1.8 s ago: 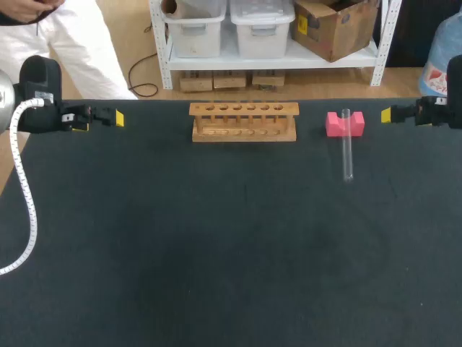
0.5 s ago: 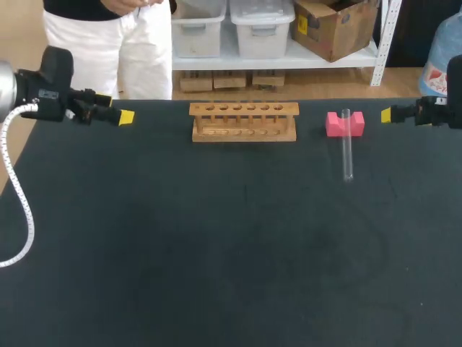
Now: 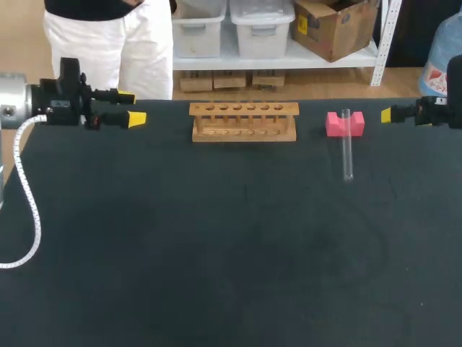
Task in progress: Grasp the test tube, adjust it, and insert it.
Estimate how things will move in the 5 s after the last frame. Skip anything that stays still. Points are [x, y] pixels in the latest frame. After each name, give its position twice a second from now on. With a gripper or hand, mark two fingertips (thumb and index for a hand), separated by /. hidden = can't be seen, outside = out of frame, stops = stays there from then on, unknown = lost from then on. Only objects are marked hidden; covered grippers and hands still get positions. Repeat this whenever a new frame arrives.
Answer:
robot's left gripper: [134, 99]/[143, 117] [149, 96]/[158, 112] [152, 94]/[161, 112] stops
robot's right gripper: [384, 118]/[417, 121] [384, 118]/[417, 121] [384, 118]/[417, 121] [384, 118]/[417, 121] [382, 120]/[415, 123] [372, 113]/[408, 113] [355, 116]/[393, 115] [342, 126]/[381, 122] [341, 134]/[382, 130] [335, 143]/[375, 138] [330, 146]/[370, 142]

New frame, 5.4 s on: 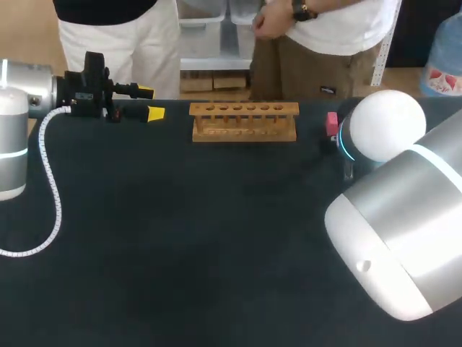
clear glass test tube: [347, 145] [348, 145] [349, 145] [349, 141] [345, 136] [324, 127] [303, 117] [288, 113] [279, 115] [271, 118] [267, 120]
hand on the left: outside outside outside outside outside outside outside [145, 0]/[149, 3] [143, 0]/[148, 5] [141, 1]/[146, 6] [132, 1]/[138, 8]
hand on the right: outside outside outside outside outside outside outside outside outside [144, 1]/[150, 4] [137, 2]/[141, 8]
hand with wristwatch: [255, 25]/[258, 33] [237, 23]/[240, 31] [219, 20]/[222, 28] [244, 23]/[248, 31] [263, 24]/[267, 32] [256, 16]/[262, 24] [249, 8]/[257, 16] [245, 3]/[253, 11] [244, 3]/[250, 11] stops
robot's right gripper: [331, 148]/[369, 146] [341, 148]/[357, 147] [345, 148]/[356, 147] [348, 148]/[357, 148] [346, 137]/[355, 137] [333, 123]/[342, 122] [303, 114]/[313, 114] [278, 114]/[287, 114] [269, 120]/[278, 119] [266, 121]/[275, 121] [265, 125]/[274, 124]

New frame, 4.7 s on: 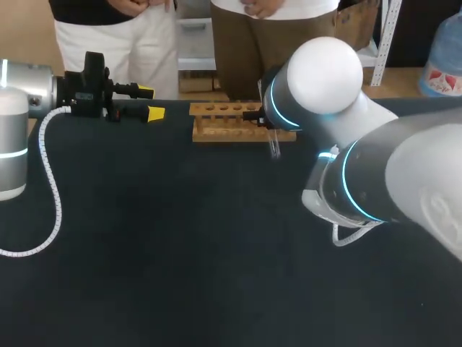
clear glass test tube: [268, 119] [266, 121] [266, 122] [269, 119] [274, 110] [276, 106] [279, 102] stops
hand on the left: [140, 1]/[145, 7] [127, 1]/[132, 8] [114, 4]/[121, 15] [111, 8]/[120, 22] [130, 5]/[136, 14] [127, 3]/[133, 10] [125, 1]/[130, 5] [120, 0]/[125, 2] [129, 5]/[130, 18] [222, 72]/[219, 58] [276, 119]/[275, 74]
hand on the right: [144, 1]/[150, 4] [132, 3]/[134, 10] [118, 7]/[124, 15] [114, 10]/[126, 17] [131, 3]/[134, 12] outside outside outside [132, 3]/[132, 11] outside outside
robot's right gripper: [266, 123]/[275, 122] [264, 126]/[272, 126] [264, 129]/[272, 128] [266, 126]/[275, 126] [272, 116]/[281, 116] [275, 109]/[284, 108] [278, 105]/[287, 104] stops

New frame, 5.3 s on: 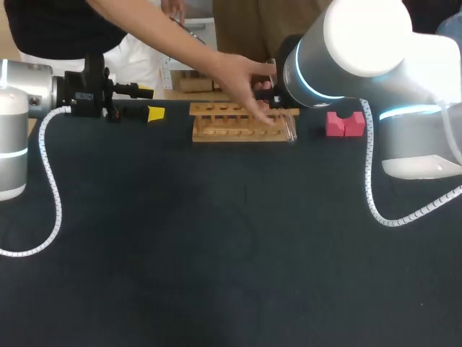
clear glass test tube: [282, 100] [282, 100] [278, 103] [269, 108] [265, 108] [263, 108] [261, 114] [262, 119] [260, 120] [261, 107] [263, 97]
hand on the left: [274, 124]/[276, 69] [162, 55]/[167, 40] [99, 11]/[104, 18] [108, 4]/[111, 9] [119, 1]/[127, 8] [118, 0]/[122, 5] [115, 9]/[116, 15] [117, 4]/[119, 8] [116, 8]/[118, 11] [113, 5]/[116, 13] [111, 2]/[116, 12]
hand on the right: [170, 14]/[181, 22] [113, 7]/[129, 14] [88, 2]/[105, 8] [112, 1]/[121, 7] [125, 0]/[129, 4] [123, 1]/[126, 7] [116, 4]/[117, 18] [120, 2]/[125, 11] [117, 2]/[121, 9] [117, 4]/[120, 13] [118, 4]/[123, 13]
robot's right gripper: [278, 105]/[287, 104] [278, 105]/[287, 104] [279, 103]/[289, 103] [265, 117]/[274, 117] [263, 122]/[272, 122] [260, 123]/[269, 124] [259, 126]/[268, 126] [260, 127]/[268, 127] [258, 130]/[267, 130] [256, 116]/[265, 117] [261, 101]/[271, 101]

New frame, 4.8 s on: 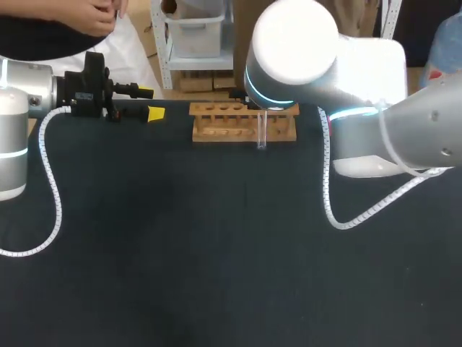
clear glass test tube: [263, 98] [263, 97] [270, 95] [269, 87] [267, 68] [271, 53] [275, 55] [276, 60] [276, 63] [274, 64] [272, 72]
hand on the left: [111, 3]/[115, 13] [112, 2]/[116, 10] [109, 3]/[113, 12] [105, 4]/[110, 14] [104, 4]/[112, 15] [105, 4]/[117, 10] [105, 7]/[116, 22] [109, 2]/[115, 4] [111, 1]/[115, 6] [107, 4]/[110, 7] [111, 1]/[115, 5]
hand on the right: [117, 5]/[121, 16] [119, 2]/[127, 10] [114, 3]/[114, 13] [111, 4]/[114, 13] [110, 2]/[119, 4] [108, 1]/[114, 7] [108, 4]/[109, 21] outside [118, 0]/[124, 4] [113, 2]/[117, 9] outside
robot's right gripper: [259, 106]/[268, 106] [259, 102]/[269, 103] [266, 101]/[275, 101] [265, 89]/[274, 90] [261, 76]/[271, 78] [265, 64]/[274, 66] [269, 62]/[279, 63] [272, 65]/[281, 66] [272, 68]/[281, 68] [269, 69]/[278, 69] [267, 75]/[275, 76]

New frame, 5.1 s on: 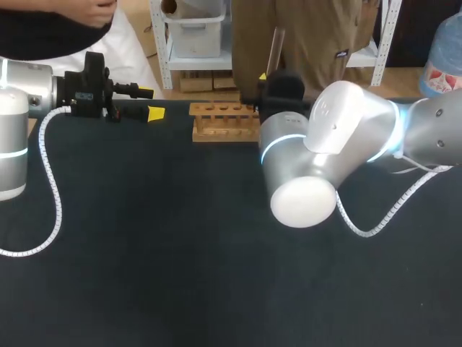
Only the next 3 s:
clear glass test tube: [271, 73] [270, 84] [269, 89] stops
hand on the left: [112, 0]/[116, 4] [103, 5]/[110, 7] [105, 4]/[112, 8] [111, 1]/[116, 7] [103, 1]/[107, 4] stops
hand on the right: outside [106, 2]/[117, 8] outside outside [116, 4]/[111, 14] [108, 5]/[104, 18] [108, 5]/[111, 17]
robot's right gripper: [266, 78]/[275, 79] [265, 89]/[274, 90] [263, 94]/[271, 95] [262, 95]/[271, 95] [261, 94]/[270, 94] [261, 97]/[270, 97] [246, 94]/[278, 96]

